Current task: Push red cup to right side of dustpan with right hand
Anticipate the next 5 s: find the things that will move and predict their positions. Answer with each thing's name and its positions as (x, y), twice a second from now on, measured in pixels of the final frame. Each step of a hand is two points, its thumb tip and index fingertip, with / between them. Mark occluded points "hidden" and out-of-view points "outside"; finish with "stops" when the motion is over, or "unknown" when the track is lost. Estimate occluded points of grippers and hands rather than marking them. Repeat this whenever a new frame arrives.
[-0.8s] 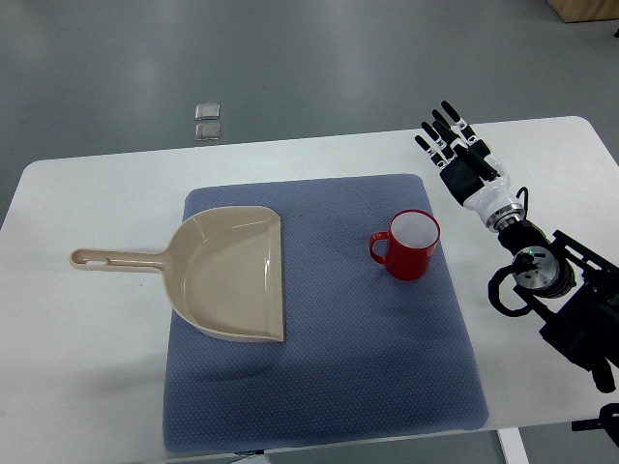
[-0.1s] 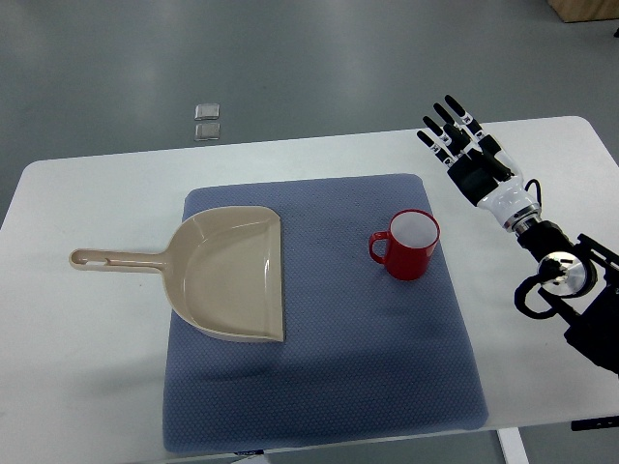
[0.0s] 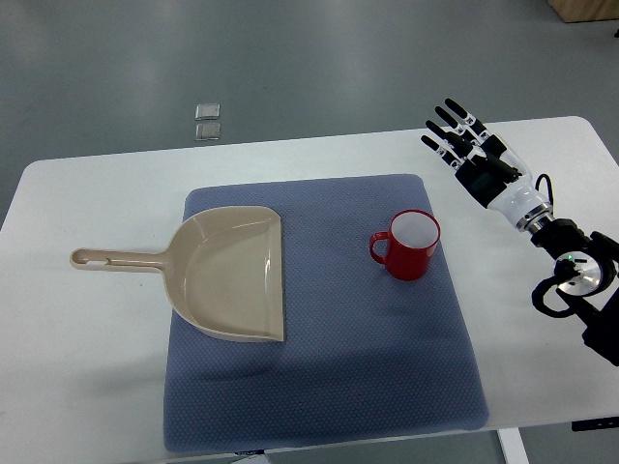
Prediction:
red cup: (409, 246) (409, 246) (409, 246) (409, 246) (409, 246) (403, 250) (396, 254) (384, 258) (363, 262) (328, 271) (312, 276)
right robot hand: (476, 160)/(448, 101) (469, 197)/(452, 142) (460, 238)/(450, 187) (454, 260)/(443, 209) (441, 261)/(430, 210) (419, 265)/(407, 213) (397, 269)/(383, 216) (375, 273)/(363, 219) (350, 276)/(340, 222) (314, 284)/(304, 228) (298, 288)/(288, 232)

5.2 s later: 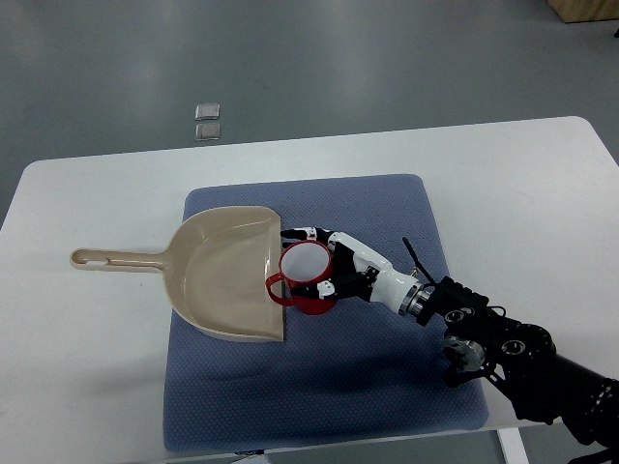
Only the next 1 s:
right robot hand: (292, 290)/(281, 233) (306, 262)/(297, 206) (388, 193)/(374, 130)

